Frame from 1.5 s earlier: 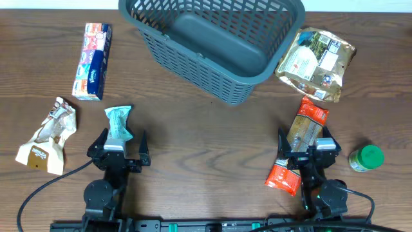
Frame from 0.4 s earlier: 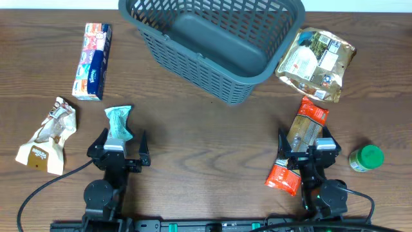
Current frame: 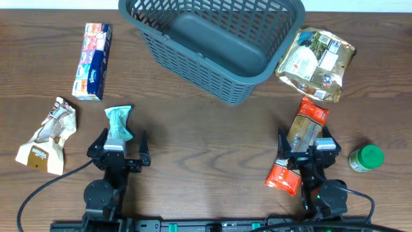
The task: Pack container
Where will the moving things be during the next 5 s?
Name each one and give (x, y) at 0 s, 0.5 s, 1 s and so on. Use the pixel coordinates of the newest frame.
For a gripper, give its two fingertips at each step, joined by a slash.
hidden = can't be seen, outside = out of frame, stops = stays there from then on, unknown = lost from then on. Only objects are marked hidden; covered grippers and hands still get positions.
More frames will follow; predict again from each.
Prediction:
grey plastic basket: (212, 44) (212, 44) (212, 44) (212, 44) (212, 44) (212, 44) (212, 44) (212, 44) (212, 44) (211, 44) (202, 45)
robot's left gripper: (108, 130)/(143, 132) (108, 130)/(143, 132) (105, 126)/(139, 126) (88, 61)/(130, 57) (91, 65)/(133, 63) (87, 14)/(125, 13) outside outside (159, 13)/(160, 13) (162, 22)/(162, 22) (162, 37)/(162, 37)
robot's right gripper: (284, 129)/(320, 128) (281, 131)/(315, 127) (282, 129)/(316, 127) (297, 81)/(337, 80) (293, 55)/(335, 51) (307, 29)/(307, 29) (247, 63)/(247, 63) (238, 89)/(238, 89) (233, 95)/(233, 95) (229, 95)/(229, 95) (228, 90)/(228, 90)

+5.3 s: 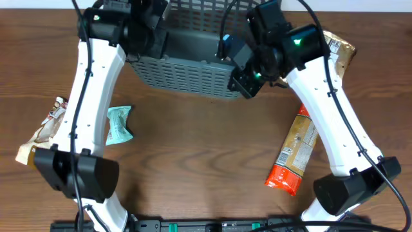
grey plastic basket: (197, 44) (197, 43) (197, 43) (197, 43) (195, 44) (194, 46) (194, 46) (193, 48) (193, 50) (193, 52) (192, 53)
robot's left gripper: (159, 42)/(160, 42) (158, 46)/(158, 47) (158, 44)/(159, 44) (158, 46)/(159, 46) (157, 55)/(158, 56) (157, 56)/(157, 57) (156, 55)/(157, 56) (155, 63)/(156, 64) (153, 71)/(154, 71) (153, 74)/(154, 74) (152, 74)/(155, 74)
robot's right gripper: (233, 83)/(233, 83) (237, 81)/(237, 81) (223, 75)/(223, 75) (236, 49)/(236, 49) (239, 48)/(239, 48) (241, 52)/(241, 52) (236, 58)/(236, 58) (238, 61)/(238, 61) (242, 70)/(242, 70) stops

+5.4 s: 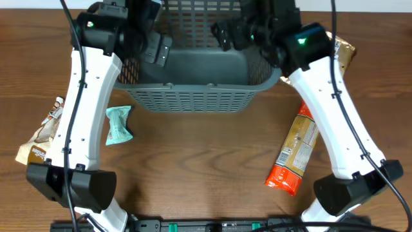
gold foil pouch: (315, 64) (315, 64) (315, 64) (315, 64) (315, 63) (314, 62) (322, 50) (336, 27) (287, 20) (210, 40) (209, 65)
robot's left gripper: (129, 38)/(163, 50) (38, 37)/(88, 37) (40, 52)/(88, 50) (41, 55)/(88, 53) (42, 58)/(89, 55) (42, 58)/(89, 56) (42, 59)/(89, 57) stops
robot's right gripper: (219, 25)/(255, 12) (328, 9)/(373, 20) (346, 49)/(377, 68) (322, 65)/(347, 79) (314, 65)/(335, 76) (323, 70)/(324, 70) (323, 72)/(323, 72) (362, 20)/(362, 20) outside (219, 41)/(219, 41) (219, 67)/(223, 65)

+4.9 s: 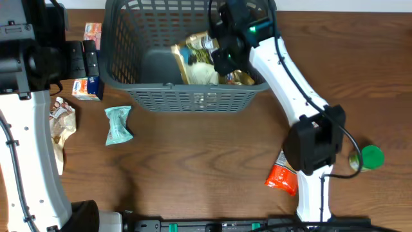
orange spaghetti packet: (297, 146) (297, 146) (297, 146) (297, 146) (297, 146) (297, 145) (300, 124) (307, 72) (314, 19) hidden (195, 55)
robot's right gripper: (221, 65)/(221, 65) (207, 54)/(229, 45) (330, 30)/(368, 53) (325, 98)/(361, 124) (303, 118)/(328, 141) (289, 131)/(313, 151) (299, 138)/(301, 139) (317, 82)/(317, 82) outside outside (194, 50)/(195, 50)

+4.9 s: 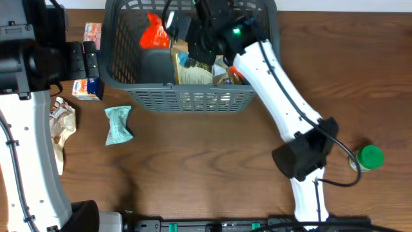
orange spaghetti packet: (194, 51) (196, 72) (191, 72) (188, 73) stops
green-lidded jar: (366, 159) (366, 159) (366, 159) (366, 159) (366, 159) (366, 159) (366, 159) (366, 159) (366, 160) (371, 111) hidden
robot's right gripper: (194, 44)/(194, 44) (187, 68)/(199, 37) (227, 5)/outside (406, 46)/outside (405, 123)/outside (378, 141)/(392, 175) (362, 145)/(374, 176) (361, 145)/(372, 174) (361, 152)/(367, 169) (363, 98)/(378, 112) (312, 3)/outside

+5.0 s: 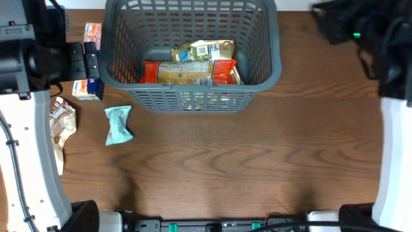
green-lidded jar: hidden (248, 6) hidden hidden (229, 52) stops
Kleenex tissue multipack: (92, 62) (92, 62) (92, 62) (92, 62) (92, 62) (92, 62) (92, 62) (92, 62) (91, 61) (85, 55) (78, 50)
robot's left gripper: (44, 64)/(90, 62) (44, 64)/(90, 62) (44, 65)/(90, 63) (44, 66)/(91, 64) (8, 39)/(61, 31) (16, 16)/(58, 11) (66, 55)/(95, 56) (78, 58)/(106, 63) (84, 68)/(110, 72) (95, 78)/(104, 77) (83, 67)/(93, 66)
robot's right gripper: (312, 3)/outside (235, 20)/(252, 5) (225, 54)/(239, 43) (225, 58)/(238, 47) outside outside outside outside outside outside outside

